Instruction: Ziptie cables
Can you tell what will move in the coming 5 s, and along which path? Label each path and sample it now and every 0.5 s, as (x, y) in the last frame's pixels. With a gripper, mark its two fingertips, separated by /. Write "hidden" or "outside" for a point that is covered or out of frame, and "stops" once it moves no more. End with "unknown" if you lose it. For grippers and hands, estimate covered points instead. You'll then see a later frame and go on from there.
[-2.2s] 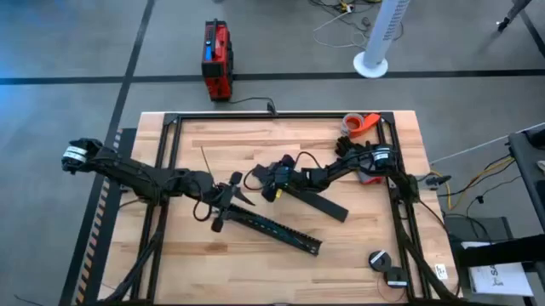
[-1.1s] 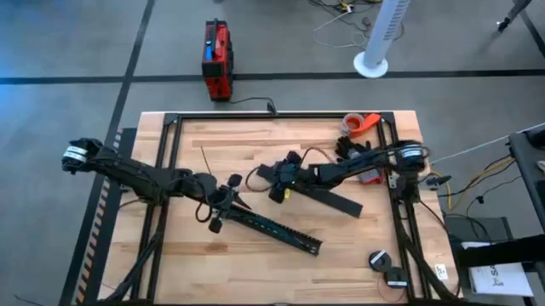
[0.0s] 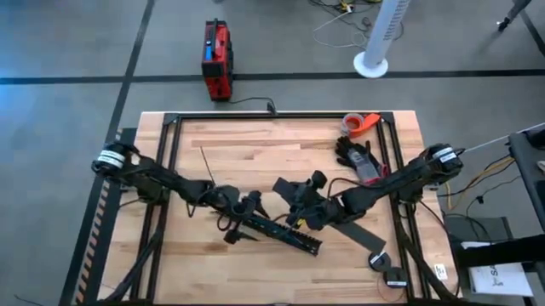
black perforated rail: (267, 227) (267, 227) (276, 235) (267, 229) (240, 212) (233, 212) stops
flat black bar: (330, 216) (330, 216) (334, 219) (340, 222) (343, 227) (342, 228) (341, 228) (333, 229) (322, 226) (317, 220) (313, 216)
thin black zip tie: (209, 173) (209, 173) (223, 173) (212, 175) (174, 182) (164, 180) (162, 179) (163, 184) (163, 184) (163, 189) (163, 189)
left gripper: (271, 219)/(260, 241) (293, 231)/(285, 248) (300, 241)/(291, 258) (297, 237)/(291, 249) (254, 207)/(252, 220) (251, 200)/(249, 221) (265, 205)/(262, 226) (268, 210)/(265, 227) stops
right gripper: (285, 198)/(292, 186) (287, 197)/(294, 185) (290, 201)/(296, 189) (294, 201)/(301, 189) (294, 211)/(300, 198) (292, 212)/(298, 199) (291, 213)/(297, 200) (284, 221)/(289, 207) (270, 225)/(272, 212) (267, 223)/(267, 210) (265, 221)/(266, 208)

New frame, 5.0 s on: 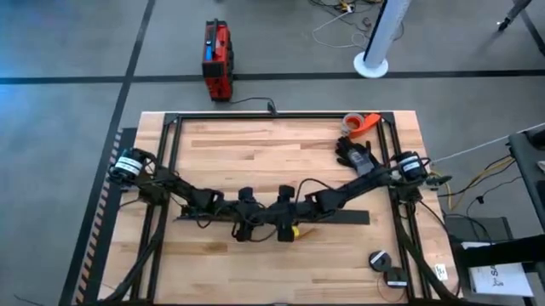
left gripper: (268, 210)/(265, 225) (268, 210)/(265, 225) (267, 212)/(263, 227) (257, 209)/(255, 224) (247, 207)/(246, 221) stops

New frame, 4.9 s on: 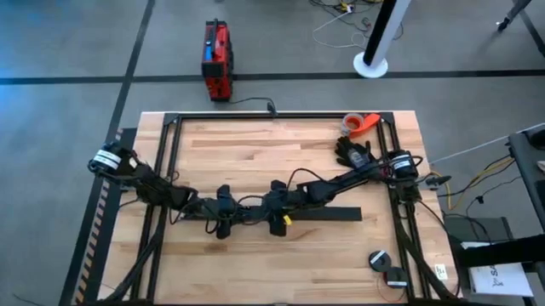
flat black bar: (306, 213) (307, 215) (305, 215) (301, 215) (297, 214) (298, 214) (300, 218) (301, 221) (293, 220) stops
left gripper: (248, 207)/(247, 221) (249, 207)/(248, 221) (250, 207)/(249, 221) (250, 207)/(249, 221) (250, 207)/(249, 221) (243, 207)/(241, 223) (245, 210)/(244, 224) (245, 210)/(244, 224) (247, 211)/(245, 225) (247, 210)/(245, 226) (240, 209)/(237, 226)
right gripper: (256, 219)/(256, 207) (256, 218)/(258, 205) (254, 218)/(255, 206) (251, 219)/(252, 206) (248, 220)/(249, 207) (249, 220)/(250, 207) (250, 223)/(251, 210) (250, 223)/(252, 210) (242, 224)/(244, 211) stops

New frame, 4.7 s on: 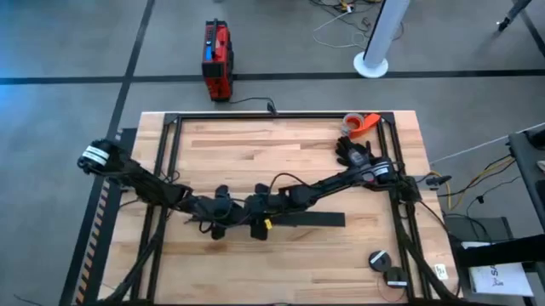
left gripper: (246, 209)/(244, 226) (235, 210)/(233, 226) (225, 210)/(222, 226) (225, 211)/(223, 225) stops

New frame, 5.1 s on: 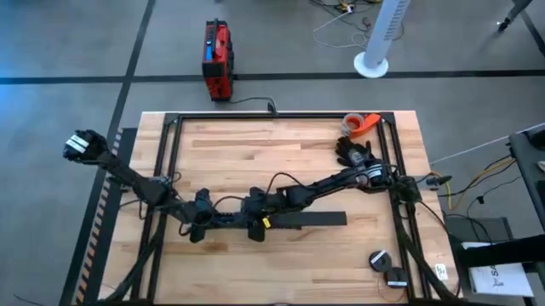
left gripper: (227, 214)/(225, 227) (227, 213)/(226, 226) (228, 211)/(226, 225) (228, 211)/(227, 224) (229, 211)/(227, 224) (232, 211)/(230, 225) (238, 211)/(237, 225) (245, 212)/(243, 226) stops

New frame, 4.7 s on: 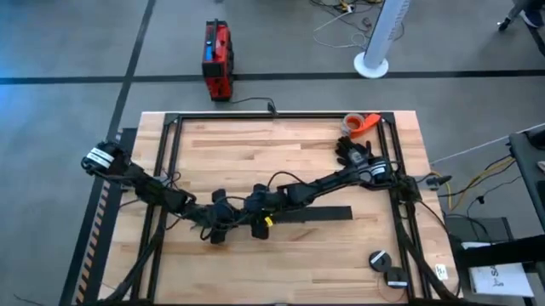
flat black bar: (295, 214) (290, 214) (286, 215) (287, 216) (288, 216) (289, 214) (289, 216) (288, 215) (283, 216) stops
left gripper: (244, 212)/(242, 226) (244, 212)/(242, 226) (241, 211)/(240, 226) (233, 210)/(231, 226) (235, 212)/(234, 226) (237, 212)/(235, 226) (238, 212)/(237, 227) (238, 212)/(237, 226) (236, 211)/(234, 226) stops
right gripper: (242, 223)/(242, 210) (237, 223)/(237, 210) (233, 223)/(233, 210) (233, 223)/(233, 210) (234, 223)/(234, 210) (235, 223)/(235, 210) (235, 223)/(235, 210) (234, 223)/(234, 210) (229, 223)/(229, 210) stops

